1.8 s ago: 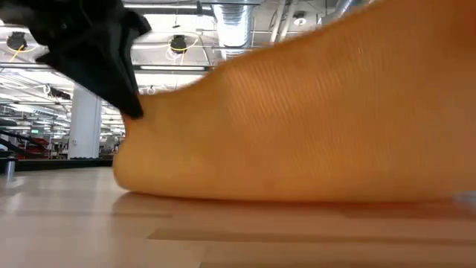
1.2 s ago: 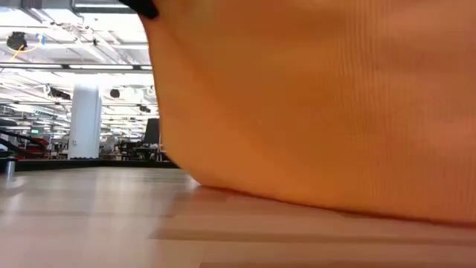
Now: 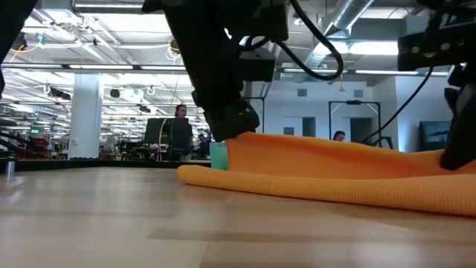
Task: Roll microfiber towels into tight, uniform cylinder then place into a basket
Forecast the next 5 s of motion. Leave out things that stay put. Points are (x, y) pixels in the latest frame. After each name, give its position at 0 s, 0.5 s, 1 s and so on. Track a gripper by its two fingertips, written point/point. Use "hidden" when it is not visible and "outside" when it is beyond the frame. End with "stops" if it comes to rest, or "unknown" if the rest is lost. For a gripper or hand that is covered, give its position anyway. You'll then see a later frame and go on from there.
orange microfiber towel: (346, 175) (335, 153) (327, 130) (336, 138) (342, 169) (342, 174) (342, 179) (342, 184) (340, 186) (338, 187) (335, 188)
robot's left gripper: (234, 134)/(234, 134) (196, 97)/(196, 97) (155, 66)/(155, 66) (180, 87)/(180, 87) (212, 124)/(212, 124) (215, 130)/(215, 131) (204, 118)/(203, 126) (182, 125)/(179, 133) (230, 148)/(227, 157) (239, 154)/(236, 163) (212, 186)/(207, 195)
robot's right gripper: (452, 170)/(452, 170) (463, 124)/(463, 124) outside (473, 73)/(472, 73) (475, 145)/(475, 145) (452, 164)/(452, 164) (451, 178)/(451, 178) (449, 181)/(449, 176) (447, 140)/(448, 129) (422, 139)/(420, 132) (406, 137)/(406, 130)

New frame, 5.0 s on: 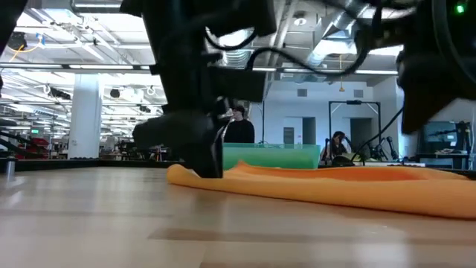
orange microfiber towel: (335, 188) (262, 182) (262, 182) (260, 183) (134, 191) (119, 191) (124, 191) (149, 192) (175, 194) (206, 195) (259, 192)
robot's left gripper: (212, 186)/(207, 195) (188, 127)/(185, 134) (257, 130)/(263, 135) (226, 186)/(226, 192) (92, 180)/(67, 186) (208, 156)/(203, 163) (186, 166)/(179, 173) (227, 185)/(223, 191) (254, 175)/(253, 180) (252, 190)/(253, 197) (287, 179)/(291, 183)
robot's right gripper: (406, 137)/(406, 130) (363, 41)/(371, 43) (356, 26)/(363, 30) (350, 33)/(358, 36) (350, 33)/(358, 36) (350, 33)/(357, 36) (350, 33)/(357, 36) (350, 33)/(357, 36) (347, 35)/(355, 38) stops

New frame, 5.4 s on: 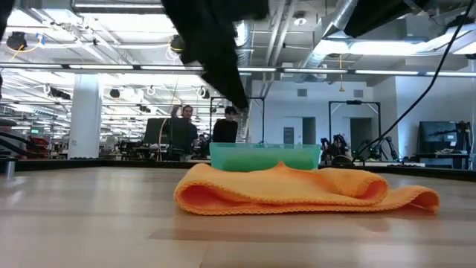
orange microfiber towel: (301, 191) (301, 191) (301, 191) (301, 191) (301, 191) (303, 190) (309, 187) (315, 183) (305, 138) (297, 104) (274, 134)
robot's left gripper: (247, 108)/(248, 110) (197, 69)/(193, 70) (189, 77)/(176, 75) (203, 166)/(175, 190) (218, 175)/(189, 195) (206, 198)/(178, 220) (198, 208)/(189, 215) (189, 198)/(188, 199) (142, 132)/(142, 132) (134, 28)/(134, 28) (179, 61)/(178, 61)
robot's right gripper: (345, 34)/(352, 37) (360, 36)/(355, 38) (385, 127)/(369, 117) (379, 152)/(336, 132) (417, 214)/(356, 182) (412, 235)/(369, 205) (368, 213)/(365, 211) (422, 191)/(421, 190) (465, 99)/(463, 99) outside (358, 93)/(358, 93)

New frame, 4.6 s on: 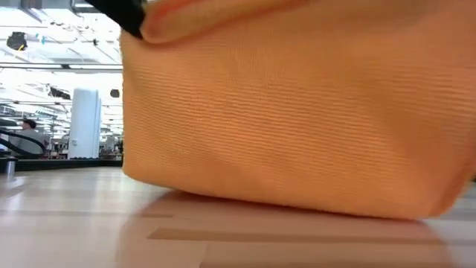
orange microfiber towel: (297, 104) (268, 141) (268, 160) (271, 165) (279, 176) (275, 169) (271, 161) (264, 155) (268, 162) (266, 163) (249, 173)
robot's left gripper: (142, 31)/(142, 31) (186, 66)/(186, 66) (209, 110)/(209, 110) (214, 124)/(214, 124) (204, 123)/(201, 131) (186, 120)/(179, 128) (210, 141)/(208, 149) (186, 168)/(184, 174) (204, 144)/(203, 149) (210, 176)/(209, 181) (204, 177)/(203, 183)
robot's right gripper: outside (353, 109)/(352, 109) (350, 146)/(350, 145) (347, 156)/(347, 156) (346, 160)/(346, 160) (317, 136)/(317, 136) (318, 121)/(318, 120) (305, 113)/(305, 113) (306, 125)/(306, 125) (303, 127)/(305, 125) (319, 112)/(322, 107)

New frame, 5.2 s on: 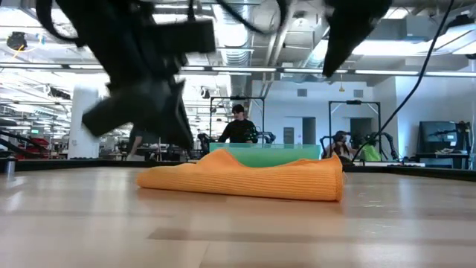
orange microfiber towel: (242, 177) (242, 177) (242, 177) (242, 177) (240, 177) (237, 177) (238, 176) (238, 177) (227, 186) (222, 188) (219, 188)
robot's left gripper: (192, 145)/(191, 150) (170, 68)/(171, 70) (220, 103)/(222, 104) (239, 134)/(240, 132) (181, 174)/(181, 174) (195, 153)/(196, 156) (243, 130)/(245, 130) (249, 159)/(251, 160) (235, 189)/(233, 191) (209, 153)/(205, 156) (163, 121)/(160, 125)
robot's right gripper: (324, 80)/(326, 77) (358, 91)/(357, 88) (335, 49)/(336, 49) (337, 37)/(338, 38) (326, 52)/(328, 51) (320, 59)/(323, 59) (320, 59)/(323, 59) (319, 58)/(322, 58) (317, 61)/(320, 61) (300, 64)/(305, 67) (259, 80)/(262, 87)

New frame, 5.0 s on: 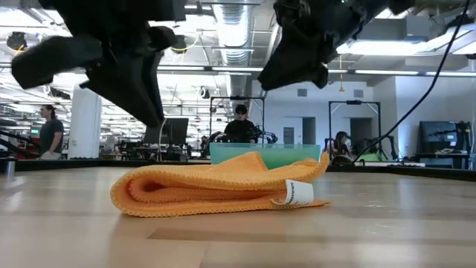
orange microfiber towel: (219, 188) (219, 188) (219, 188) (206, 184) (217, 182) (246, 181) (254, 180) stops
robot's left gripper: (163, 121)/(160, 125) (164, 132)/(161, 136) (181, 161)/(178, 164) (170, 176)/(168, 179) (194, 161)/(194, 165) (171, 127)/(171, 130) (181, 91)/(180, 93) (185, 13)/(184, 14) outside outside (169, 18)/(153, 9)
robot's right gripper: (259, 80)/(262, 87) (232, 126)/(235, 130) (245, 139)/(245, 139) (247, 179)/(247, 179) (260, 185)/(260, 186) (286, 175)/(287, 175) (288, 111)/(289, 112) (320, 14)/(320, 15) outside outside outside

